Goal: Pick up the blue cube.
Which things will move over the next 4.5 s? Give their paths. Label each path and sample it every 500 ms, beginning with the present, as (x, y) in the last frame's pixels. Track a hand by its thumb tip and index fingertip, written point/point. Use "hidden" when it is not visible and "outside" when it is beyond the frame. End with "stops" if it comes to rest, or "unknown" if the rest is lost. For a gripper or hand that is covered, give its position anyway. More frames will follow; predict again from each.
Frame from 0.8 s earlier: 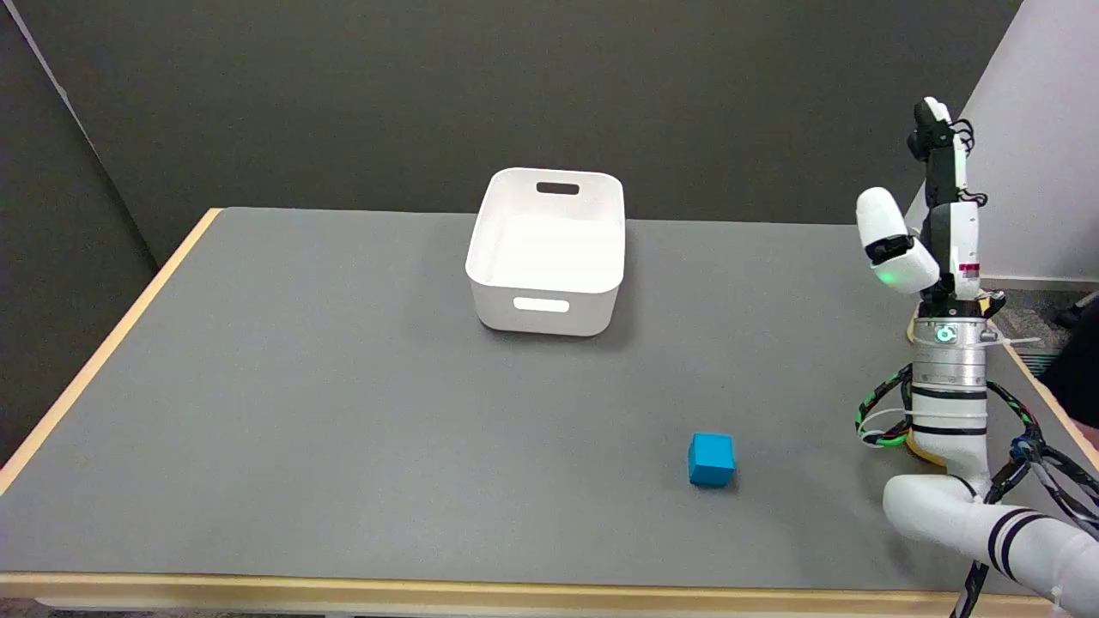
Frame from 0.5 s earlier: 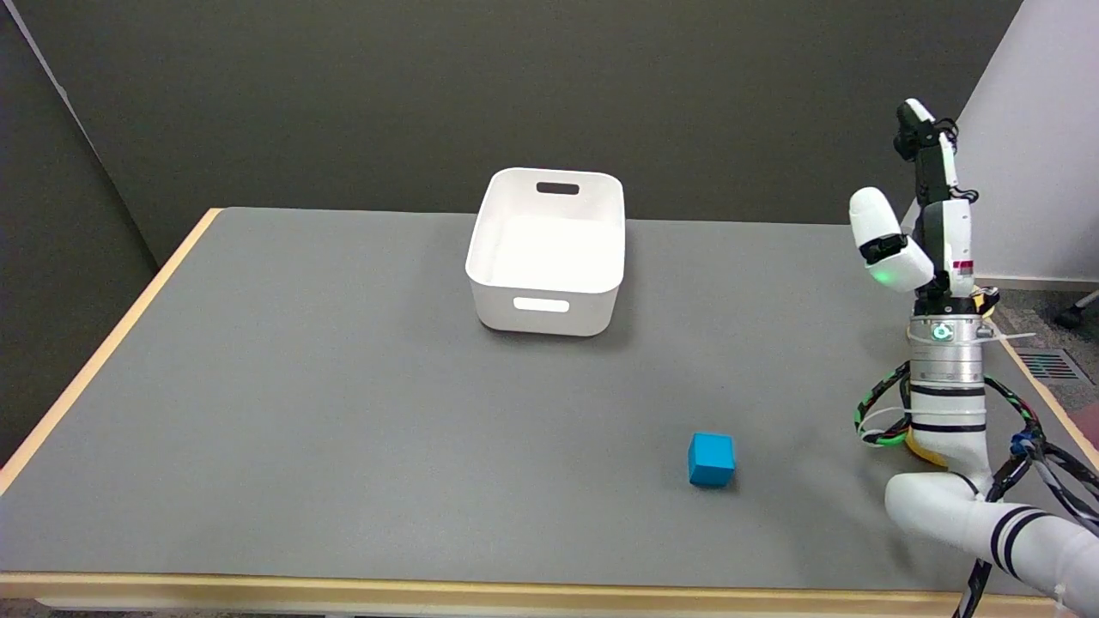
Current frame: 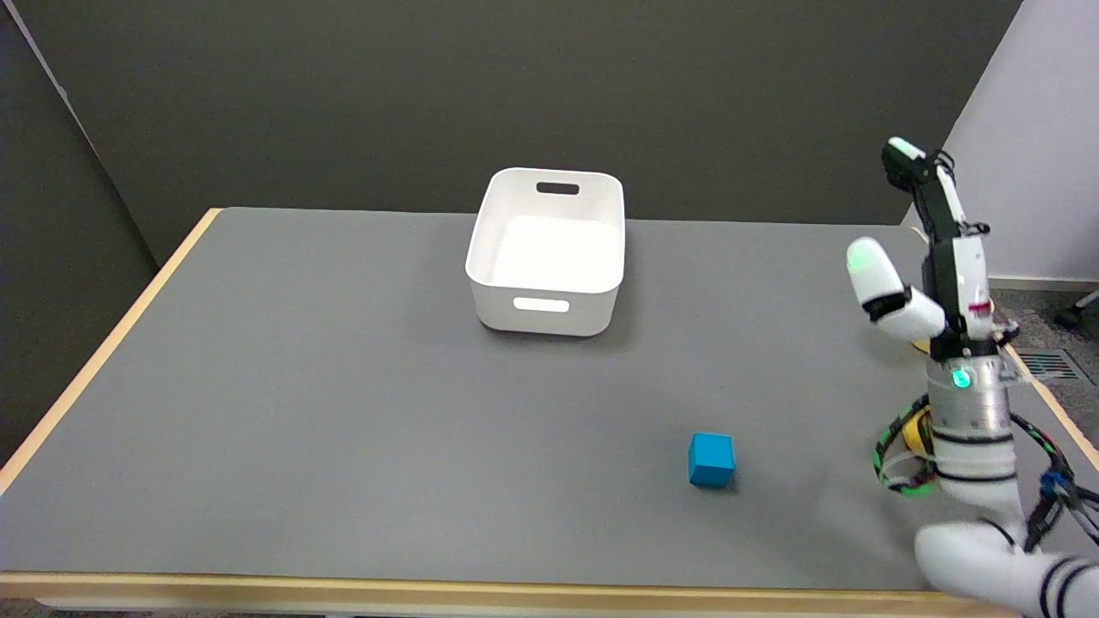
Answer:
white robot hand: (860, 245)/(891, 148) (834, 358)/(858, 242) (799, 443)/(815, 319) (761, 467)/(770, 352) (738, 470)/(745, 362) (724, 482)/(727, 378) (715, 490)/(717, 391) (708, 494)/(706, 397) (706, 486)/(697, 393) (697, 482)/(694, 398)

